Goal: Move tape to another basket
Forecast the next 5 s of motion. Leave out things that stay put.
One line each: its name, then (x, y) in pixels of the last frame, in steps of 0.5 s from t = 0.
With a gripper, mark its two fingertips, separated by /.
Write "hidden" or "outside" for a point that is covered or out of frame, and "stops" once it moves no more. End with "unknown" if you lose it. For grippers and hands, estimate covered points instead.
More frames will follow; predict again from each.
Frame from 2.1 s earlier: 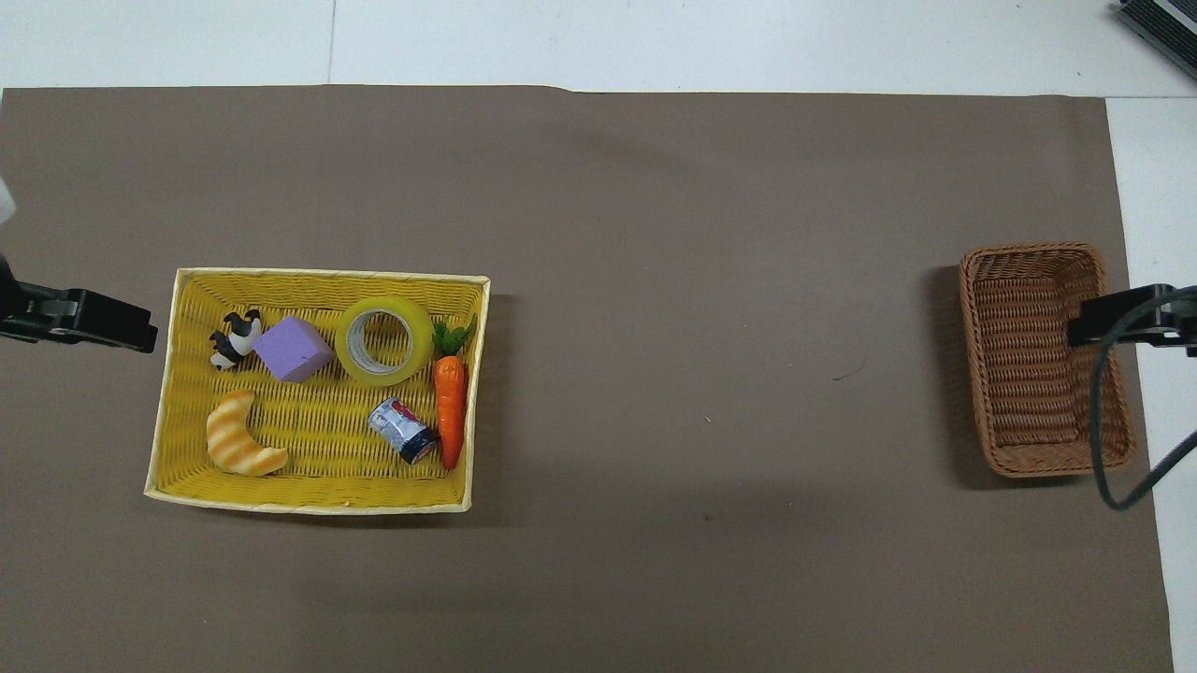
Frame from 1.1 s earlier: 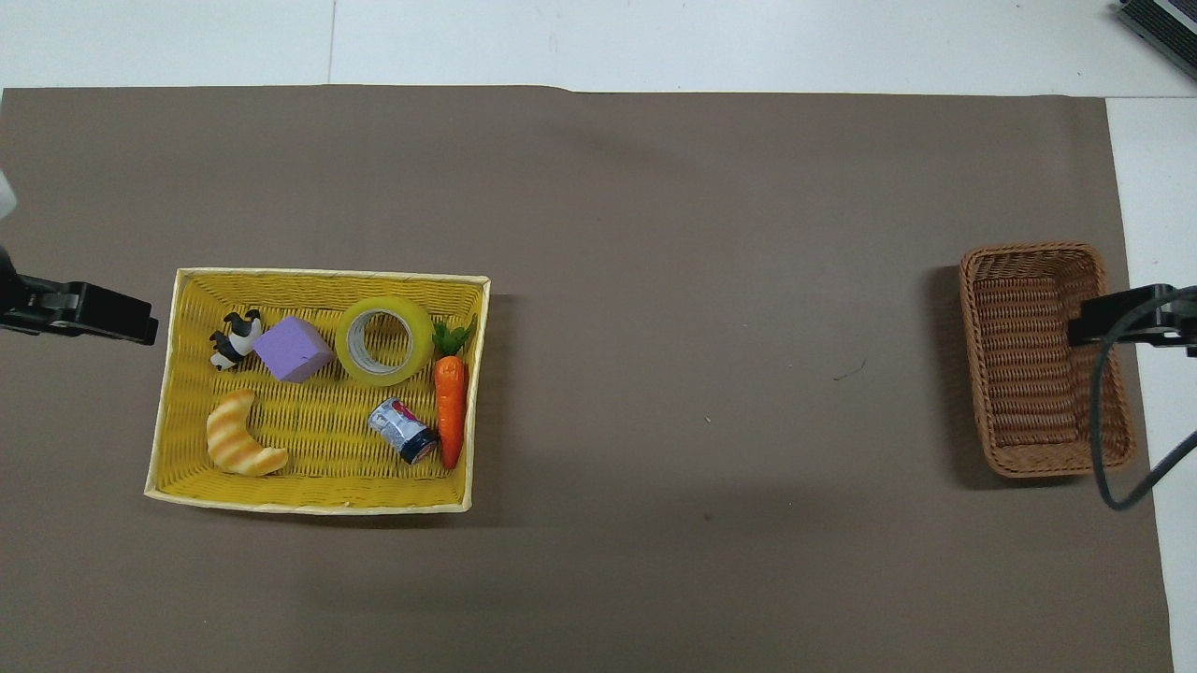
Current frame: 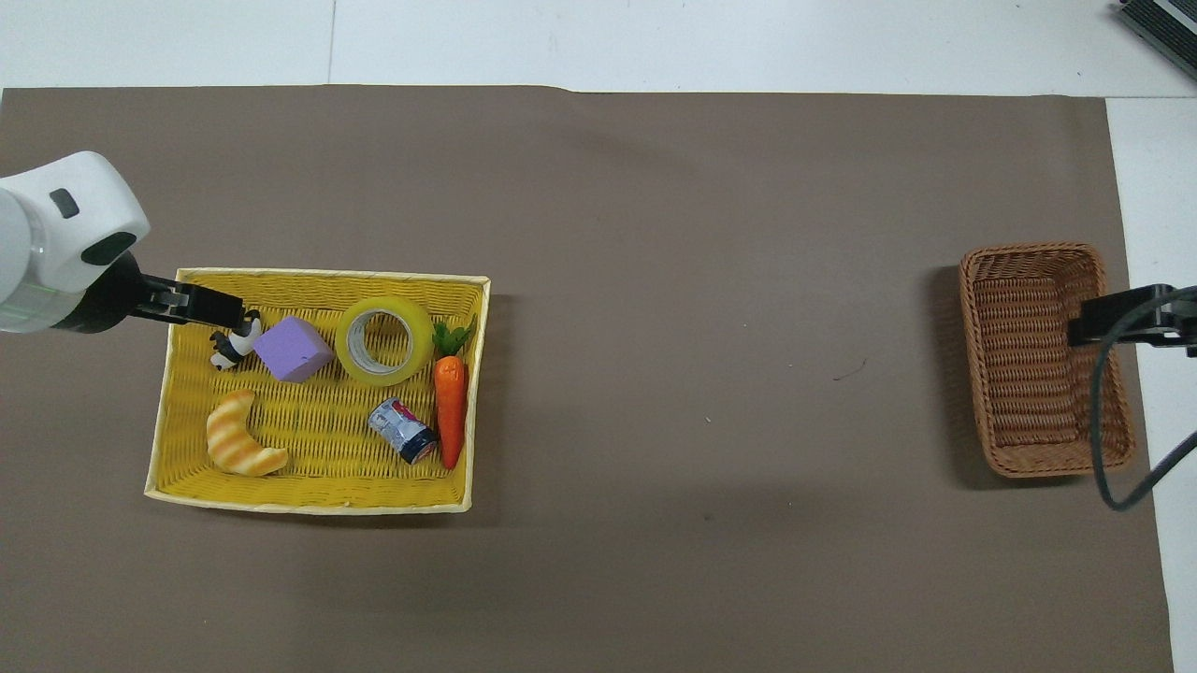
yellow tape roll: (385, 340) (385, 340) (385, 340) (386, 340) (390, 340) (390, 339) (380, 333) (368, 323) (395, 319) (515, 335) (677, 357)
robot's left gripper: (233, 314)/(145, 301) (294, 327)/(217, 314) (368, 345)/(309, 331) (383, 343)/(339, 332) (378, 337)/(348, 330) (369, 333)/(354, 330) (350, 323)/(343, 322) (340, 320)/(333, 320) (356, 315)/(350, 316) (485, 345)/(478, 347) (646, 367)/(638, 371)

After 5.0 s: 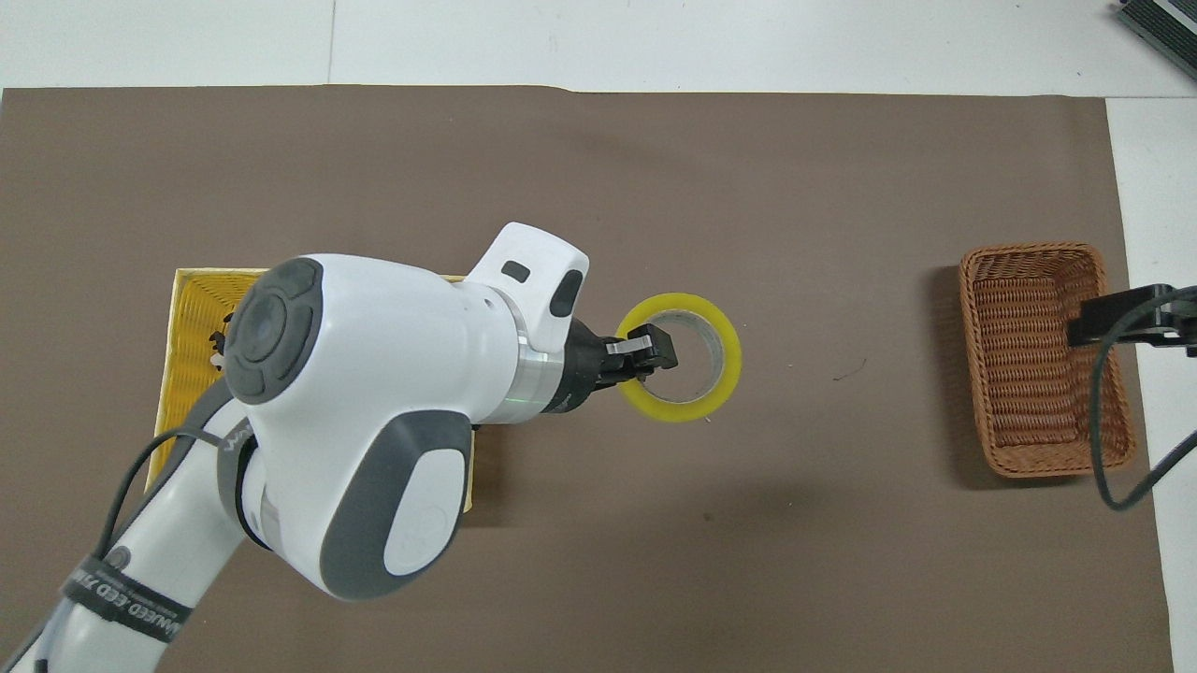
yellow tape roll: (677, 357) (729, 366) (729, 366) (727, 377) (729, 384) (740, 386) (756, 389) (761, 381) (772, 361) (873, 301) (981, 309)
robot's left gripper: (646, 367)/(638, 371) (695, 378)/(687, 382) (695, 379)/(686, 382) (692, 391)/(683, 395) (694, 396)/(685, 399) (701, 396)/(693, 399) (719, 401)/(710, 405) (736, 382)/(711, 393) (728, 348)/(639, 401) (560, 311)/(481, 367) (381, 280)/(296, 321)
robot's right gripper: (1187, 346)/(1076, 336) (1187, 346)/(1076, 336) outside/(1088, 343) (1027, 350)/(928, 358) (857, 354)/(779, 371) (821, 354)/(757, 383) (791, 358)/(754, 375) (783, 362)/(764, 370) (799, 347)/(781, 354) (893, 302)/(877, 305) (1005, 311)/(989, 312)

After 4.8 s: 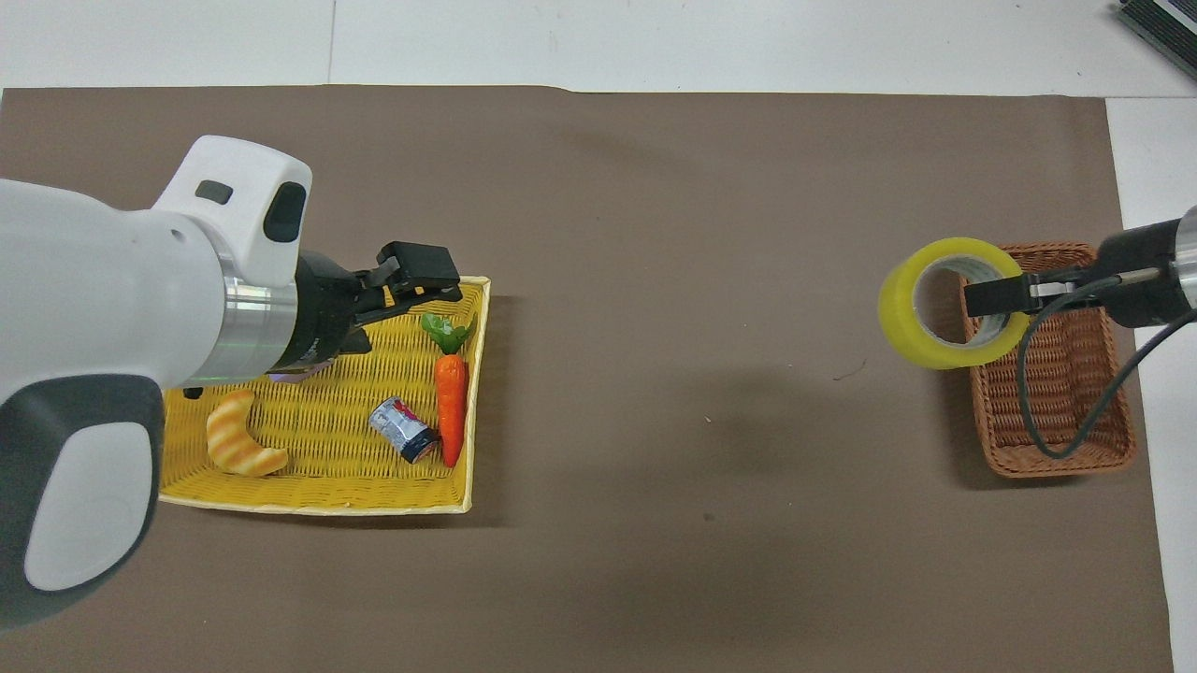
yellow tape roll: (956, 303) (1016, 318) (1057, 342) (1039, 340) stops
robot's left gripper: (451, 287)/(369, 336) (269, 287)/(177, 308) (128, 313)/(13, 307) (108, 324)/outside (113, 334)/outside (109, 331)/outside (105, 327)/outside (105, 329)/outside (93, 333)/outside (92, 333)/outside (91, 342)/outside
robot's right gripper: (978, 307)/(960, 308) (1032, 321)/(1018, 323) (1073, 341)/(1059, 344) (1056, 339)/(1043, 342) (1069, 334)/(1033, 342) (1083, 289)/(1026, 296) (1049, 282)/(973, 272) (1040, 299)/(951, 279) outside/(1122, 287) (1195, 366)/(1086, 336) (1193, 352)/(1083, 333)

